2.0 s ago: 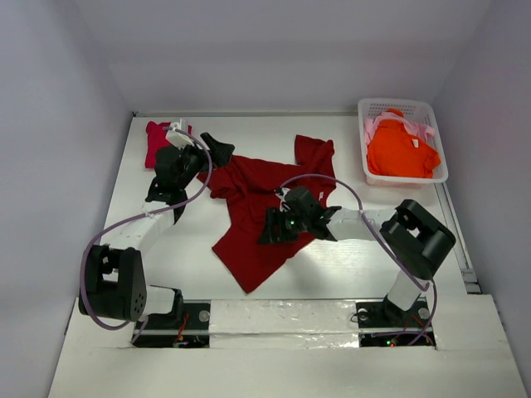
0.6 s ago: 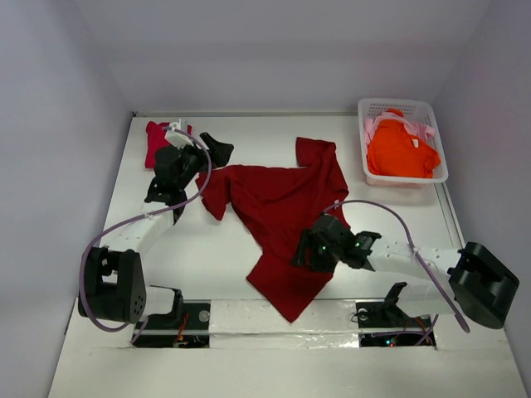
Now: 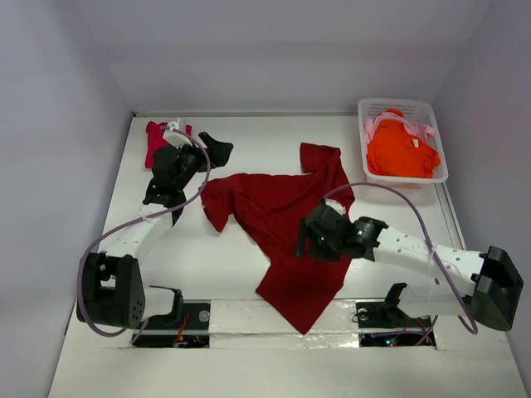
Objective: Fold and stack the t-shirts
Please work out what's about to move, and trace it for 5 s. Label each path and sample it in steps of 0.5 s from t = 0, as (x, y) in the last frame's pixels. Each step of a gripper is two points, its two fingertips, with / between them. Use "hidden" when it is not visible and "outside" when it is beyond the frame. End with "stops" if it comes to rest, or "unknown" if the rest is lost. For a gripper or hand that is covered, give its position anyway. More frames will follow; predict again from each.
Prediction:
robot's left gripper: (208, 148)/(231, 144) (209, 150)/(232, 145) (216, 155)/(237, 150) (226, 155)/(245, 150) (242, 153)/(259, 150) (256, 166)/(273, 165) (272, 172)/(289, 173) (280, 178)/(297, 180) (284, 179)/(300, 180) (285, 183)/(301, 183) (287, 185)/(302, 185)
robot's right gripper: (294, 253)/(316, 256) (258, 248)/(279, 246) (243, 267)/(263, 263) (260, 250)/(281, 249) (273, 229)/(296, 230) (304, 147)/(325, 152) (299, 142)/(317, 146) (293, 145)/(309, 149) (294, 148)/(310, 152) (296, 157)/(311, 162) (298, 155)/(311, 161)

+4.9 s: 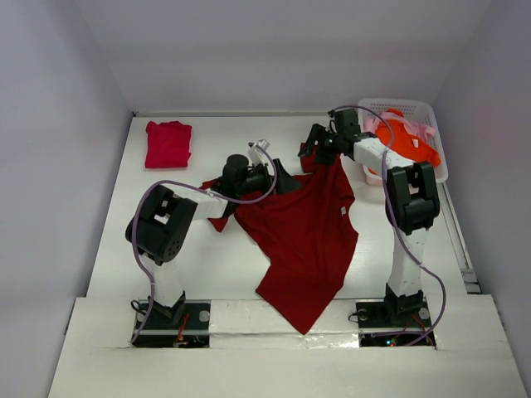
robot's left gripper: (286, 185)/(302, 185) (288, 184)/(305, 184) (288, 189)/(305, 189) (289, 189)/(305, 188) (287, 189)/(304, 188) (284, 188)/(301, 187) (281, 189)/(299, 188) (280, 185)/(299, 185) (279, 185)/(298, 185) (273, 184)/(292, 183) (271, 184)/(290, 183)
robot's right gripper: (298, 155)/(311, 161) (298, 156)/(311, 162) (299, 163)/(311, 168) (301, 168)/(314, 173) (305, 163)/(318, 169) (306, 162)/(319, 168) (308, 162)/(322, 167) (310, 158)/(324, 163) (312, 158)/(326, 162) (320, 159)/(335, 163) (323, 157)/(338, 161)

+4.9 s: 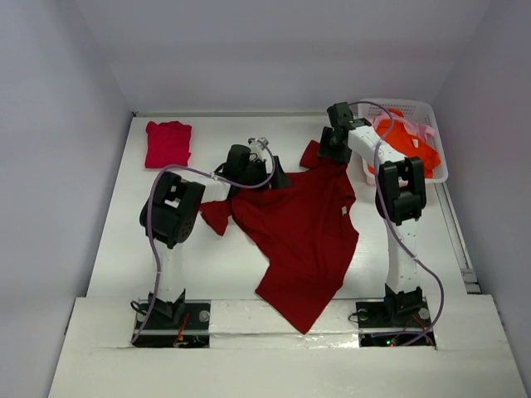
robot's left gripper: (272, 184)/(291, 183) (270, 183)/(289, 183) (270, 184)/(289, 183) (270, 184)/(289, 183) (270, 184)/(289, 183) (270, 184)/(289, 183) (269, 184)/(288, 184) (269, 185)/(288, 184) (267, 188)/(286, 187) (265, 191)/(284, 190) (264, 194)/(283, 193)
robot's right gripper: (323, 159)/(338, 163) (313, 148)/(327, 152) (301, 151)/(315, 155) (296, 155)/(309, 159) (294, 160)/(306, 164) (290, 165)/(302, 170) (289, 160)/(301, 165) (293, 156)/(304, 161) (296, 160)/(307, 165) (300, 158)/(311, 163) (303, 157)/(314, 163)

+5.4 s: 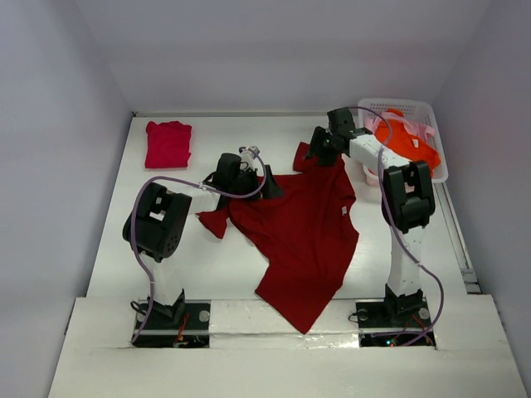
robot's left gripper: (264, 194)/(283, 193) (262, 190)/(282, 189) (255, 173)/(277, 173) (239, 198)/(263, 198) (226, 207)/(252, 204) (201, 210)/(230, 204) (197, 219)/(224, 209) (196, 217)/(220, 206) (194, 229)/(218, 214) (198, 228)/(218, 212) (203, 230)/(220, 216)
robot's right gripper: (303, 159)/(314, 163) (290, 187)/(302, 190) (289, 200)/(301, 202) (286, 204)/(298, 207) (286, 205)/(298, 207) (286, 204)/(298, 206) (285, 201)/(297, 203) (284, 199)/(296, 201) (283, 204)/(294, 206) stops

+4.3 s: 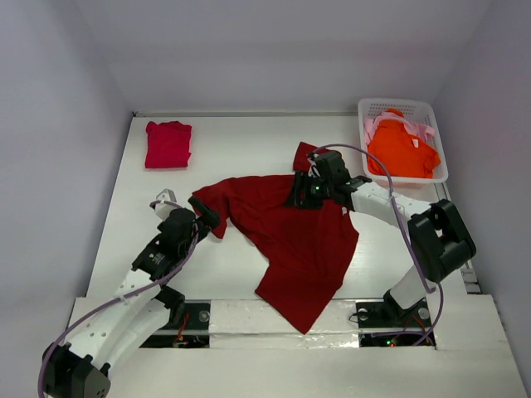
robot's left gripper: (195, 228)/(216, 212) (201, 231)/(219, 216) (208, 230)/(222, 218) (217, 226)/(217, 225) (210, 217)/(211, 217) (204, 216)/(205, 215) (200, 209)/(201, 208) (194, 205)/(195, 204) (185, 201)/(186, 201) (177, 201)/(178, 200) (186, 209)/(204, 198)
robot's right gripper: (283, 205)/(294, 207) (283, 206)/(294, 208) (282, 207)/(293, 209) (281, 208)/(293, 210) (285, 217)/(295, 220) (288, 218)/(300, 220) (291, 232)/(303, 234) (291, 240)/(303, 241) (295, 244)/(308, 245) (292, 244)/(305, 245) (289, 245)/(303, 246)

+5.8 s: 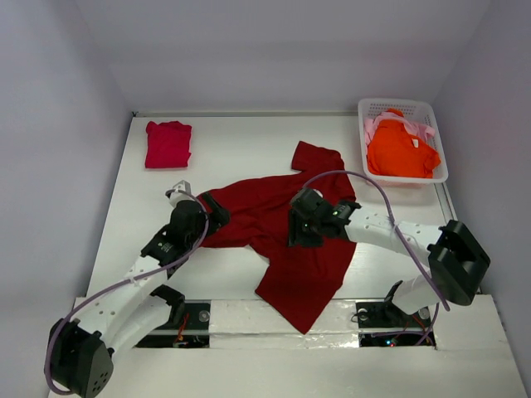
robot's left gripper: (209, 222)/(228, 212) (211, 231)/(229, 220) (214, 238)/(230, 227) (219, 239)/(229, 233) (225, 235)/(227, 234) (220, 222)/(221, 222) (216, 221)/(217, 221) (216, 218)/(217, 217) (211, 221)/(218, 218) (204, 226)/(229, 215) (204, 226)/(229, 215)
robot's right gripper: (287, 245)/(301, 245) (287, 246)/(300, 246) (285, 246)/(298, 246) (283, 246)/(296, 246) (283, 246)/(296, 246) (282, 248)/(295, 247) (280, 248)/(294, 248) (280, 259)/(293, 259) (277, 259)/(290, 259) (282, 260)/(295, 260) (298, 266)/(313, 266)

